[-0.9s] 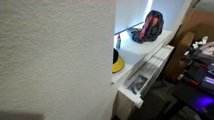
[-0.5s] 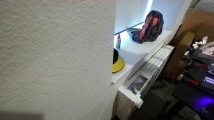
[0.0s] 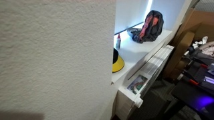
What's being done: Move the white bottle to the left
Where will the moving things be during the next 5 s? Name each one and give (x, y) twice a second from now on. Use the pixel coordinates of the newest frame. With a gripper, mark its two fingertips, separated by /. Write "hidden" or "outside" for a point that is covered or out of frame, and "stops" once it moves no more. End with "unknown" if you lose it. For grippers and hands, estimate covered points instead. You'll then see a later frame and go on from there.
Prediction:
gripper: outside (164, 14)/(156, 13) (151, 9)/(143, 6) (140, 17)/(132, 15) (140, 21)/(131, 20) (127, 28)/(119, 27) (121, 33)/(113, 33) (126, 36)/(118, 37) (126, 37)/(117, 37) (125, 37)/(116, 36) (124, 40)/(116, 39)

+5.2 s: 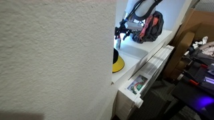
white bottle with red cap: (118, 42) (119, 41) (119, 38) (119, 25) (119, 11) (121, 13) (124, 27) (123, 33) hidden hidden hidden
gripper: (123, 40)/(116, 39) (121, 40)/(117, 40) (120, 37)/(116, 37) (118, 19)/(114, 18) (119, 0)/outside (121, 9)/(116, 8) (125, 23)/(120, 24) (120, 30)/(115, 30) (110, 33)/(106, 32) stops

